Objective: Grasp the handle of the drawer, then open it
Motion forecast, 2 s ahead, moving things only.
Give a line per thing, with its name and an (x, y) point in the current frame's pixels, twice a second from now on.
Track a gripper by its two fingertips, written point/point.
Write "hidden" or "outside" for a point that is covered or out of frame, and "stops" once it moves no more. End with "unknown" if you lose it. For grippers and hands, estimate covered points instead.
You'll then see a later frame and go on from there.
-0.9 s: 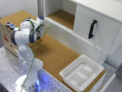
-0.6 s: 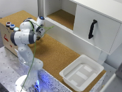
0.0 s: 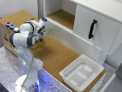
wooden drawer with black handle: (25, 34) (27, 35) (28, 36) (29, 37) (30, 37)
gripper: (39, 37)/(38, 35) (41, 38)/(40, 37) (42, 38)/(41, 37) (43, 39)/(42, 38) (44, 40)/(43, 39)

